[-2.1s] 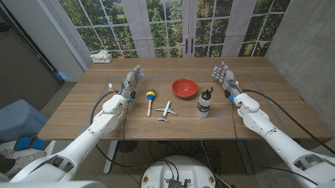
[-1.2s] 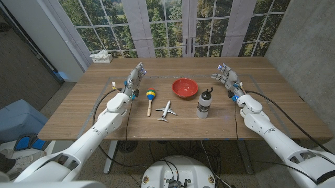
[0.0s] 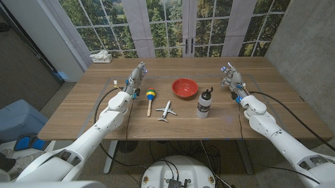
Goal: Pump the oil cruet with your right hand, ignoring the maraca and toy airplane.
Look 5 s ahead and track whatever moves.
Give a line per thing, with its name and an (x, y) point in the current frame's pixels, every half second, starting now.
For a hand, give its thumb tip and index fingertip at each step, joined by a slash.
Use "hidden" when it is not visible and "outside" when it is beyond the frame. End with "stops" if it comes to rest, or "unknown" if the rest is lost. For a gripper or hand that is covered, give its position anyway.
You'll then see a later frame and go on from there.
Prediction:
right robot hand: (221, 86)/(228, 63) (223, 89)/(230, 65) (225, 91)/(232, 68) (226, 95)/(234, 72) (228, 99)/(236, 75) (229, 103)/(238, 78) (231, 106)/(239, 82) (231, 110)/(239, 85) (232, 112)/(239, 88) (230, 115)/(238, 90) (229, 117)/(237, 93)

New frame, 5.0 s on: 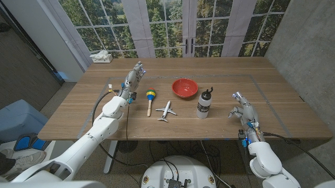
right robot hand: (229, 117)/(237, 92) (226, 119)/(234, 95) (223, 122)/(230, 96) (220, 123)/(224, 99) (216, 123)/(216, 102) (212, 123)/(210, 103) (208, 123)/(204, 103) (206, 122)/(200, 104) stops

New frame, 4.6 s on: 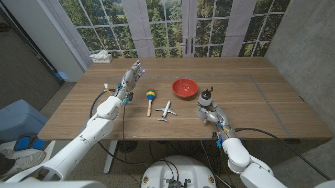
white squeeze bottle with black cap: (204, 104) (205, 103) (206, 102) (209, 102) (215, 100) (220, 99) (220, 97) (218, 95) (217, 92) (216, 88) (215, 85)
left robot hand: (135, 70)/(138, 60) (135, 70)/(138, 60) (135, 71)/(139, 60) (134, 71)/(138, 61) (133, 72)/(137, 62) (132, 73)/(136, 63) (132, 74)/(136, 64) (131, 75)/(135, 64) stops
right robot hand: (204, 123)/(197, 107) (205, 120)/(199, 105) (206, 118)/(200, 103) (209, 118)/(203, 103) (215, 117)/(208, 102) (219, 116)/(213, 100) (220, 114)/(213, 98) (219, 111)/(212, 96) (218, 108)/(211, 93) (217, 104)/(209, 90) (216, 100)/(209, 86)

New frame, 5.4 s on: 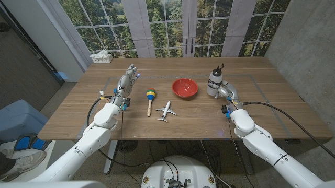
white squeeze bottle with black cap: (215, 82) (214, 79) (213, 77) (210, 76) (208, 74) (207, 74) (207, 73) stops
right robot hand: (216, 97)/(208, 84) (216, 94)/(208, 81) (215, 92)/(207, 79) (212, 90)/(205, 77) (210, 89)/(202, 76) (210, 88)/(202, 77) (211, 86)/(203, 77) (211, 85)/(203, 77) (210, 84)/(203, 76) stops

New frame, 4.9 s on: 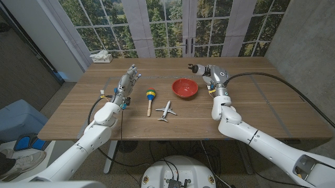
right robot hand: (210, 83)/(203, 75) (209, 82)/(203, 74) (209, 81)/(203, 73) (209, 80)/(203, 73) (208, 80)/(202, 72) (207, 79)/(201, 72) (207, 79)/(201, 72) (206, 79)/(201, 73) (204, 79)/(200, 72) (203, 77)/(200, 70) (203, 75)/(202, 65)

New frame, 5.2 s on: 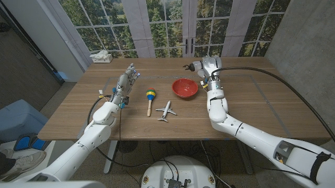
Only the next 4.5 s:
right robot hand: (204, 74)/(203, 64) (204, 72)/(203, 59) (205, 70)/(204, 55) (206, 69)/(204, 52) (205, 69)/(203, 54) (204, 70)/(203, 55) (204, 71)/(201, 58) (204, 72)/(199, 61) stops

